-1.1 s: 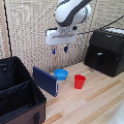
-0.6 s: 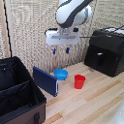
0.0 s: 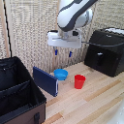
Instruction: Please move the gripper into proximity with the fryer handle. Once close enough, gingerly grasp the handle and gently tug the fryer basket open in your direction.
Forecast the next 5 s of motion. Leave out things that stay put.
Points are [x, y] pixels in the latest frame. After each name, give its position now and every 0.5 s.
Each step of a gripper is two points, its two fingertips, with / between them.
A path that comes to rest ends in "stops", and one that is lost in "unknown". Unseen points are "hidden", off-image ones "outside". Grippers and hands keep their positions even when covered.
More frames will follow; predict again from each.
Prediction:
gripper: [70, 56]/[58, 55] [72, 57]/[61, 56] [75, 58]/[64, 56] [80, 58]/[70, 56] [88, 60]/[79, 56] [97, 61]/[89, 57] [102, 60]/[94, 56] [103, 60]/[93, 58] [101, 61]/[96, 60] [101, 62]/[96, 60] [99, 63]/[94, 62]

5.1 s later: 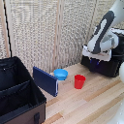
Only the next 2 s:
black air fryer basket: [101, 61] [99, 62] [98, 64] [97, 64] [97, 65]
gripper: [98, 64]/[93, 63] [94, 66]/[89, 64] [90, 67]/[85, 66] [87, 68]/[83, 66] [90, 66]/[82, 63]

